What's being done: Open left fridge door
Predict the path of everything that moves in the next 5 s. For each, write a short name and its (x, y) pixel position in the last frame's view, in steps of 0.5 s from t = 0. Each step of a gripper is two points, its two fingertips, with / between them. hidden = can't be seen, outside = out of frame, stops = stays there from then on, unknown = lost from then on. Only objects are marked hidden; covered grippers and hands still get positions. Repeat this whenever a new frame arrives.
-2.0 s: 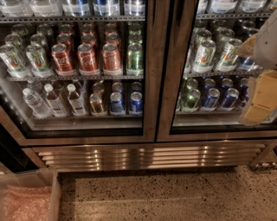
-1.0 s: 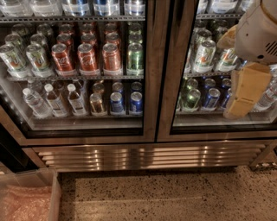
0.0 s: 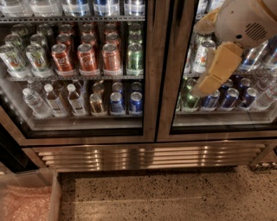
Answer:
robot gripper with yellow fingers: (195, 28)/(195, 93) (178, 21)/(177, 85) (173, 18)/(170, 82) (157, 3)/(154, 70) (156, 0)/(153, 65) (164, 0)/(162, 51) (163, 0)/(161, 50) (163, 0)/(162, 52) (164, 0)/(162, 53) (165, 0)/(164, 53) (167, 0)/(166, 52)

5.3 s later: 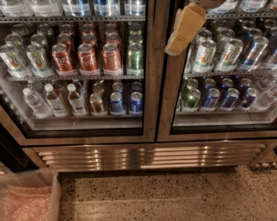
robot gripper with yellow fingers: (168, 0)/(168, 52) (164, 0)/(163, 55) (161, 0)/(158, 57) (156, 3)/(151, 60) (155, 10)/(148, 64) (155, 11)/(148, 65) (153, 13)/(145, 66) (155, 13)/(148, 66) stops

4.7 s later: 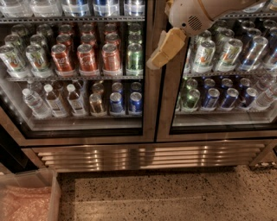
robot gripper with yellow fingers: (157, 13)/(149, 66) (157, 13)/(150, 66) (156, 15)/(148, 63) (154, 21)/(146, 50) (153, 26)/(149, 38) (153, 26)/(150, 38) (154, 25)/(152, 35) (154, 24)/(153, 34) (155, 24)/(153, 33) stops

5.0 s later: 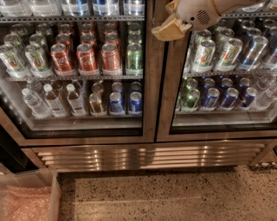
steel-framed glass fridge door: (82, 70) (83, 71) (83, 72) (83, 72) (83, 73) (83, 73) (83, 73) (84, 74) (84, 76) (84, 77) (84, 79)
robot gripper with yellow fingers: (155, 23)/(153, 32) (153, 24)/(153, 32) (152, 25)/(153, 32) (152, 27)/(153, 33) (151, 28)/(152, 38) (150, 29)/(151, 45) (153, 27)/(155, 69) (157, 35)/(159, 87) (160, 39)/(161, 92) (178, 28)/(184, 91) (216, 1)/(213, 84)

